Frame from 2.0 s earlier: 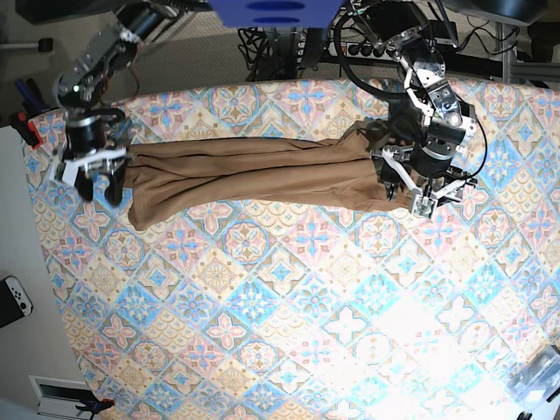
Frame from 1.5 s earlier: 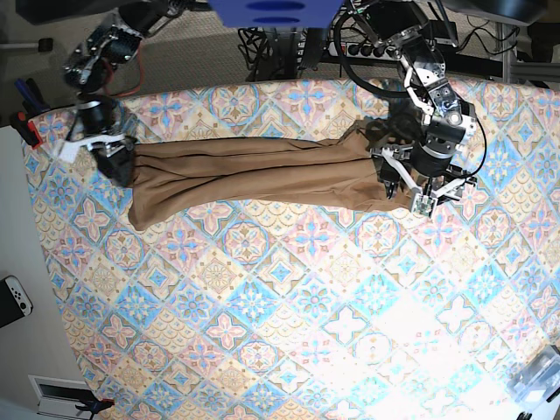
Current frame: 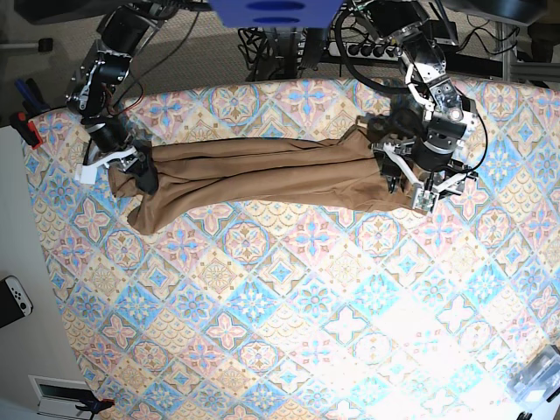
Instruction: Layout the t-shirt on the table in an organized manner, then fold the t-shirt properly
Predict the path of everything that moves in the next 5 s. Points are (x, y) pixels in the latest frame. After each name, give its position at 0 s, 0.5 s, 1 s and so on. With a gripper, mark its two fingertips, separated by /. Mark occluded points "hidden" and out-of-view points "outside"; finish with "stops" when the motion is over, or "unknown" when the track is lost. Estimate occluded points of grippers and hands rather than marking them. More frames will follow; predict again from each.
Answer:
brown t-shirt: (264, 174) (271, 177) (279, 180) (285, 183) (288, 183) (286, 181) (285, 180) (285, 180) (285, 180) (287, 180) (296, 178)
robot's left gripper: (426, 206)/(395, 198) (427, 207)/(395, 198) (427, 211)/(395, 203) (427, 209)/(395, 201) (427, 209)/(395, 201) (433, 207)/(401, 199) (426, 202)/(394, 195) (439, 187)/(412, 183) (413, 171)/(391, 171) (388, 178)/(369, 179) (381, 181)/(378, 181)
robot's right gripper: (162, 180)/(150, 174) (149, 190)/(147, 189) (125, 219)/(122, 219) (182, 211)/(179, 212) (228, 192)/(225, 193) (260, 173)/(238, 189) (297, 159)/(274, 181) (278, 164)/(254, 183) (276, 162)/(252, 182) (272, 162)/(249, 182) (258, 164)/(233, 183)

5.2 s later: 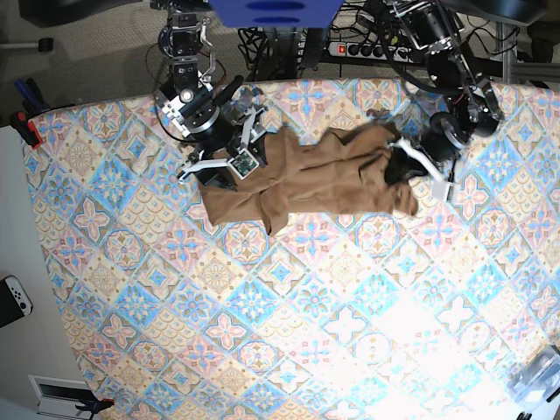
brown t-shirt: (299, 178) (268, 182) (249, 182) (235, 181) (232, 176) (232, 174) (233, 174) (235, 173) (228, 167) (223, 163) (222, 163)
robot's left gripper: (393, 190)/(390, 189) (309, 207)/(306, 204) (243, 213)/(240, 211) (211, 204)/(209, 201) (184, 180)/(173, 155) (180, 228)/(171, 207) (279, 226)/(279, 226) (274, 211)/(274, 211) (255, 187)/(255, 187) (286, 193)/(286, 193) (318, 122)/(317, 121)
robot's right gripper: (244, 165)/(219, 183) (223, 169)/(196, 182) (174, 166)/(146, 172) (164, 164)/(136, 169) (163, 164)/(135, 168) (129, 181)/(102, 181) (169, 214)/(169, 214) (226, 192)/(226, 192) (219, 183)/(218, 183) (166, 204)/(166, 204) (103, 148)/(103, 148)

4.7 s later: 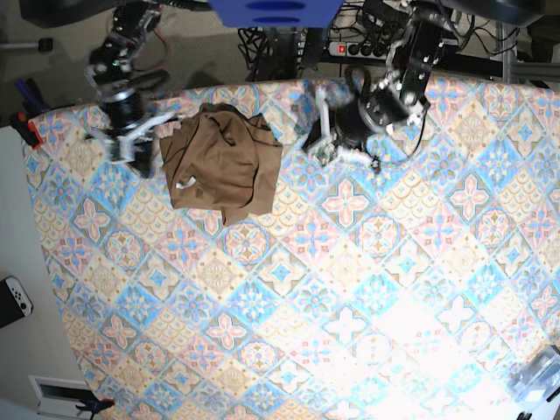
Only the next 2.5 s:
robot's left gripper: (300, 158)/(300, 158) (341, 107)/(341, 107) (349, 53)/(349, 52) (360, 8)/(360, 8) (366, 15)/(365, 15) (384, 54)/(384, 53)
robot's right gripper: (144, 168)/(144, 168) (92, 126)/(92, 126) (78, 55)/(78, 55) (120, 11)/(120, 11) (120, 27)/(120, 27) (207, 34)/(207, 34)

